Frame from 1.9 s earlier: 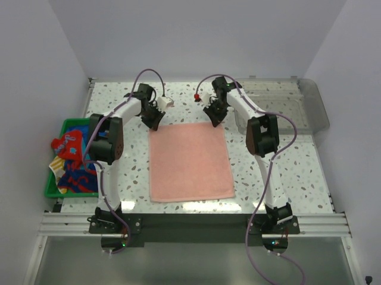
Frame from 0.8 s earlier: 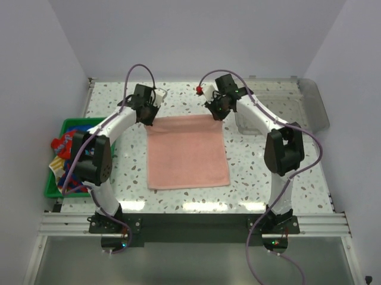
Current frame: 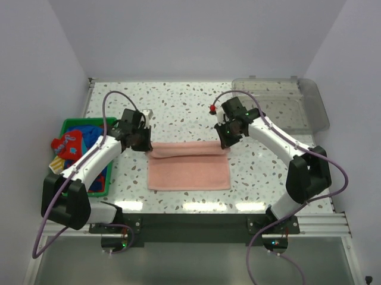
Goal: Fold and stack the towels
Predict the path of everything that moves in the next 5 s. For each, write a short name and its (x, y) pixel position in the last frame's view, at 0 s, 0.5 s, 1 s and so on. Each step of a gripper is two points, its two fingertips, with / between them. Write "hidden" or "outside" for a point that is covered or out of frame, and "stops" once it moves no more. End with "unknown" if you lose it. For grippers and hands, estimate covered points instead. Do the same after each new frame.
pink towel: (189, 166) (189, 167) (189, 169) (189, 166) (190, 157) (190, 157) (191, 158) (191, 158) (198, 161) stops
robot's left gripper: (150, 149)/(150, 149) (149, 150)/(149, 150) (151, 164)/(151, 164) (153, 171)/(153, 171) (155, 159)/(155, 159) (153, 148)/(153, 148) (153, 156)/(153, 156) (156, 164)/(156, 164) (146, 168)/(152, 167) (147, 165)/(161, 162) (169, 167)/(176, 166)
robot's right gripper: (224, 147)/(225, 146) (224, 149)/(225, 149) (224, 164)/(225, 164) (222, 168)/(223, 168) (224, 152)/(224, 152) (226, 144)/(227, 144) (227, 151)/(228, 151) (227, 159)/(228, 159) (231, 167)/(237, 166) (227, 181)/(236, 179) (227, 166)/(235, 165)

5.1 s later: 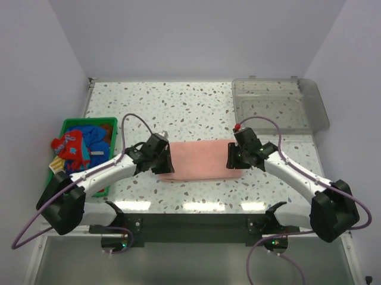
pink towel: (199, 160) (198, 161) (195, 163) (193, 163) (191, 164) (189, 162) (186, 158) stops
robot's left gripper: (169, 171)/(174, 171) (165, 179)/(169, 178) (159, 174)/(167, 172) (157, 181)/(161, 179) (155, 151)/(166, 148) (152, 149)/(162, 147) (144, 132)/(162, 130) (192, 148)/(212, 157) (215, 168)/(229, 179) (215, 168)/(226, 178) (219, 171)/(219, 171)
robot's right gripper: (227, 166)/(234, 166) (231, 174)/(237, 174) (232, 167)/(237, 168) (234, 176)/(237, 176) (225, 141)/(228, 141) (221, 148)/(223, 148) (212, 134)/(225, 133) (244, 144)/(265, 147) (247, 162)/(267, 167) (246, 163)/(265, 169) (242, 161)/(260, 169)

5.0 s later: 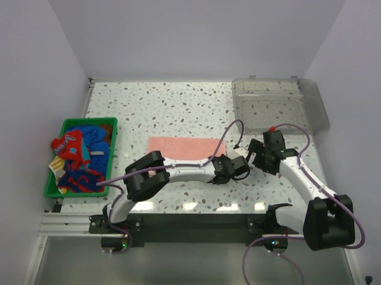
pink towel: (186, 157) (184, 155) (184, 155) (186, 154) (193, 144) (212, 118) (238, 102) (243, 102) (248, 102) (256, 104) (268, 109)
robot's left gripper: (219, 171)/(219, 172) (214, 168)/(214, 168) (214, 167)/(215, 167) (214, 166)/(218, 168) (187, 147)/(206, 153) (134, 143)/(155, 142) (130, 149)/(150, 149) stops
robot's right gripper: (243, 162)/(261, 169) (223, 153)/(236, 164) (203, 151)/(213, 162) (208, 158)/(209, 158) (212, 135)/(213, 135) (234, 103)/(235, 103) (265, 94)/(265, 94) (272, 96)/(272, 96) (276, 97)/(277, 97) (281, 98)/(281, 98) (291, 101)/(292, 101)

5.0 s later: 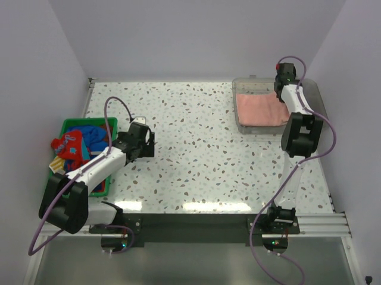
blue towel: (93, 146) (93, 146) (93, 146) (93, 146) (94, 142) (98, 135) (122, 127) (111, 139) (108, 142) stops
red towel with light blue print: (71, 147) (71, 147) (71, 147) (71, 147) (81, 138) (97, 122) (95, 117) (77, 156) (64, 157) stops
navy and red patterned towel: (80, 178) (80, 178) (80, 178) (80, 178) (87, 169) (97, 154) (105, 148) (98, 163) (98, 164) (91, 165) (90, 165)
brown towel: (104, 134) (104, 134) (104, 134) (104, 134) (98, 146) (89, 165) (88, 161) (88, 156) (86, 154) stops
robot's left gripper: (128, 151)/(149, 151) (128, 151)/(149, 151) (128, 136)/(149, 134) (68, 147)/(86, 133) (81, 148)/(81, 147) (107, 99)/(107, 99) (76, 106)/(76, 106) (62, 144)/(79, 128) (124, 134)/(144, 130) (127, 133)/(143, 139) (126, 139)/(130, 141)
robot's right gripper: (291, 101)/(292, 101) (293, 104)/(303, 102) (272, 91)/(294, 91) (211, 138)/(231, 132) (211, 150)/(230, 144) (212, 146)/(232, 139) (213, 143)/(233, 137) (213, 148)/(233, 141) (215, 155)/(235, 148) (217, 161)/(235, 154) (216, 163)/(235, 155)

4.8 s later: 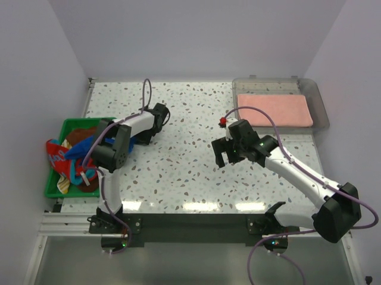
blue towel: (105, 143) (106, 141) (178, 139) (185, 153) (182, 156) (183, 158) (201, 160) (206, 162) (206, 162) (200, 163) (187, 166)
navy and red patterned towel: (90, 165) (90, 165) (94, 157) (95, 155) (96, 156) (97, 156) (97, 150) (98, 149) (98, 145) (97, 146) (96, 148)
brown towel: (86, 152) (86, 152) (86, 150) (86, 150) (86, 150) (87, 152) (88, 160) (88, 162) (85, 149) (85, 145) (85, 145)
robot's left gripper: (122, 136)/(135, 142) (136, 133)/(136, 133) (215, 134)/(215, 134) (189, 146)/(207, 152) (119, 143)/(136, 138) (93, 159)/(107, 152) (77, 164)/(86, 157) (78, 145)/(96, 131) (162, 133)/(176, 133) (182, 161)/(188, 162) (163, 190)/(168, 189)
robot's right gripper: (217, 162)/(235, 154) (217, 162)/(235, 155) (233, 145)/(255, 140) (233, 143)/(255, 138) (197, 157)/(206, 152) (187, 166)/(194, 161) (222, 164)/(227, 163) (227, 158)/(240, 157) (240, 162)/(250, 163) (235, 166)/(239, 167) (192, 151)/(197, 150)

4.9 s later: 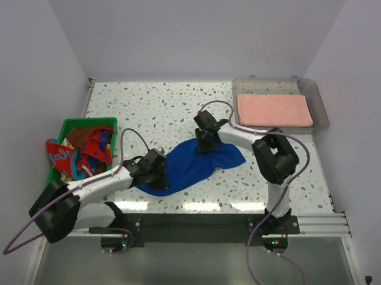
blue towel: (188, 166) (181, 167) (176, 167) (176, 167) (180, 171) (181, 171) stops
robot's left gripper: (164, 188)/(169, 187) (166, 173)/(178, 171) (168, 142)/(178, 142) (157, 153)/(169, 153) (154, 163)/(166, 162) (161, 160)/(173, 158) (170, 146)/(181, 147) (183, 147)/(183, 147) (203, 177)/(209, 182) (182, 149)/(195, 149) (196, 153)/(203, 153)
robot's right gripper: (199, 152)/(204, 152) (196, 152)/(204, 148) (212, 142)/(217, 141) (211, 160)/(216, 159) (224, 174)/(232, 172) (224, 174)/(232, 172) (224, 173)/(232, 171) (225, 174)/(233, 172) (238, 166)/(248, 166) stops

